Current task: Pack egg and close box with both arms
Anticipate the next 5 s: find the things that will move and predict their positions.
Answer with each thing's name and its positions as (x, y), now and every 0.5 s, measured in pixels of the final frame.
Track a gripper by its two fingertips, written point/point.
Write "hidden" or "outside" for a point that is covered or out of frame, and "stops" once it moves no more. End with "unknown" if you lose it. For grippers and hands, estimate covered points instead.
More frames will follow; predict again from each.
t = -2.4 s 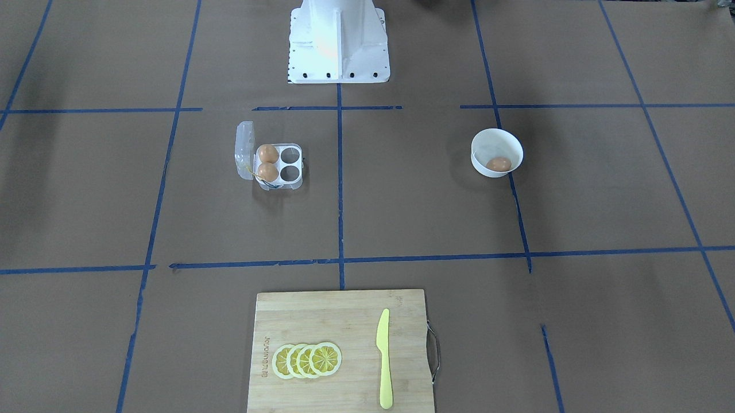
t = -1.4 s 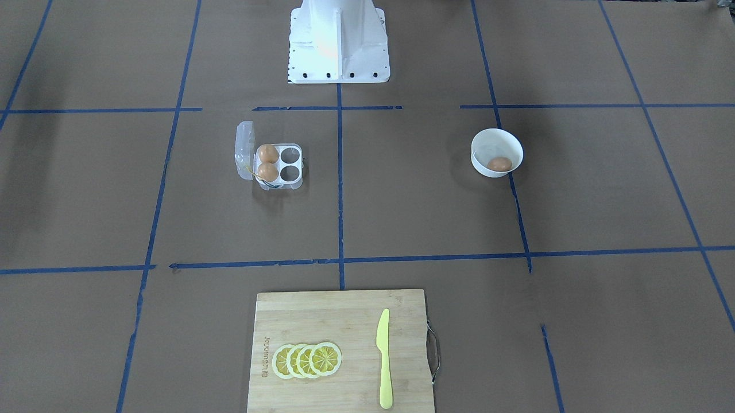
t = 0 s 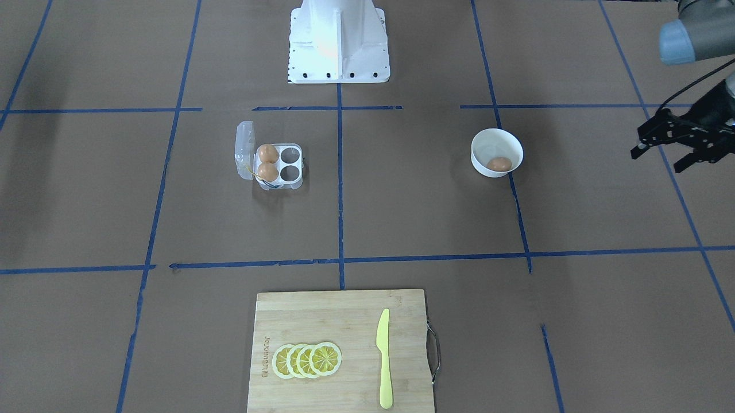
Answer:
robot's left gripper: (675, 169)/(635, 156) (590, 150)/(554, 145) (555, 147)/(519, 145) (528, 145)/(492, 144) (518, 148)/(483, 137) (546, 166)/(510, 145) (529, 164)/(501, 143) (517, 164)/(493, 141) (515, 169)/(497, 149) (511, 166)/(496, 149) (507, 164)/(493, 147)

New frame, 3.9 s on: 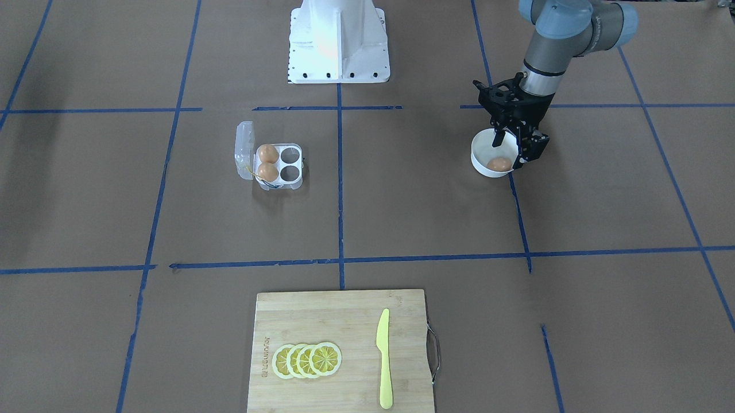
brown egg: (498, 165) (498, 165) (498, 165) (498, 165) (495, 165) (491, 162) (491, 161) (491, 160) (492, 157) (493, 152) (487, 147)
robot's left gripper: (515, 168)/(497, 148) (512, 167)/(496, 149) (507, 164)/(493, 147) (507, 165)/(493, 148) (505, 165)/(491, 147) (500, 167)/(487, 149) (499, 168)/(486, 150) (498, 168)/(485, 152) (499, 167)/(489, 154) (508, 155)/(496, 143) (472, 158)/(457, 147)

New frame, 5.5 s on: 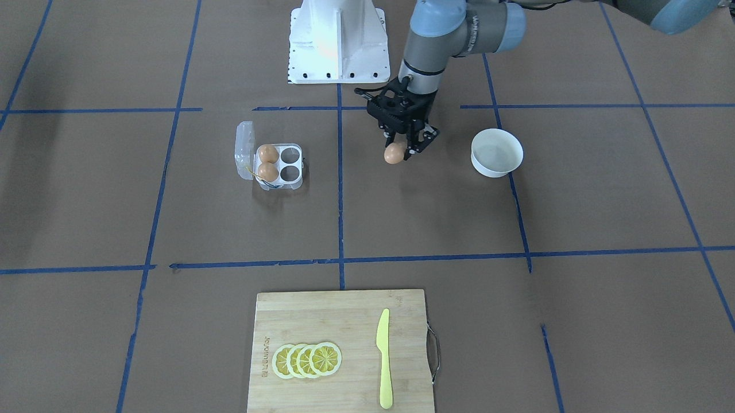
brown egg: (394, 153) (329, 145) (288, 142) (286, 146) (288, 149) stops
robot's left gripper: (378, 153)/(362, 143) (313, 144)/(295, 134) (295, 144)/(277, 135) (298, 148)/(280, 139) (297, 149)/(277, 139) (306, 152)/(272, 136) (349, 165)/(317, 149) (436, 180)/(403, 161) (494, 195)/(459, 177) (562, 202)/(523, 182) (689, 196)/(639, 178)
robot's right gripper: outside outside outside outside outside outside (29, 165)/outside (156, 177)/(120, 181) (283, 164)/(248, 166) (294, 146)/(255, 146) (186, 145)/(145, 143)

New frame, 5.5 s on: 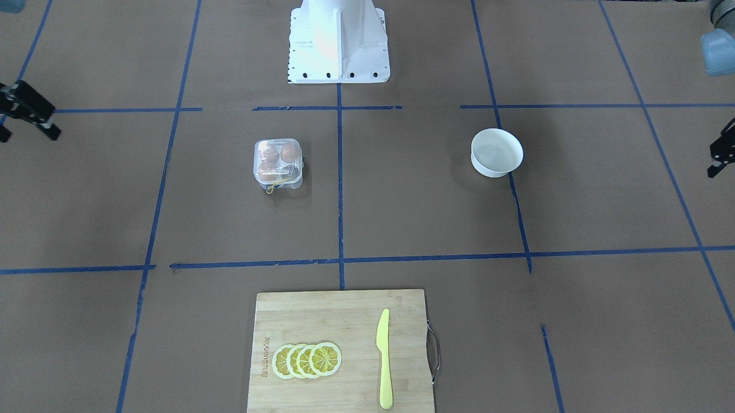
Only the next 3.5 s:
robot's left gripper: outside/(725, 170) outside outside outside outside outside outside outside
robot's right gripper: (8, 136)/outside outside outside outside outside outside outside outside

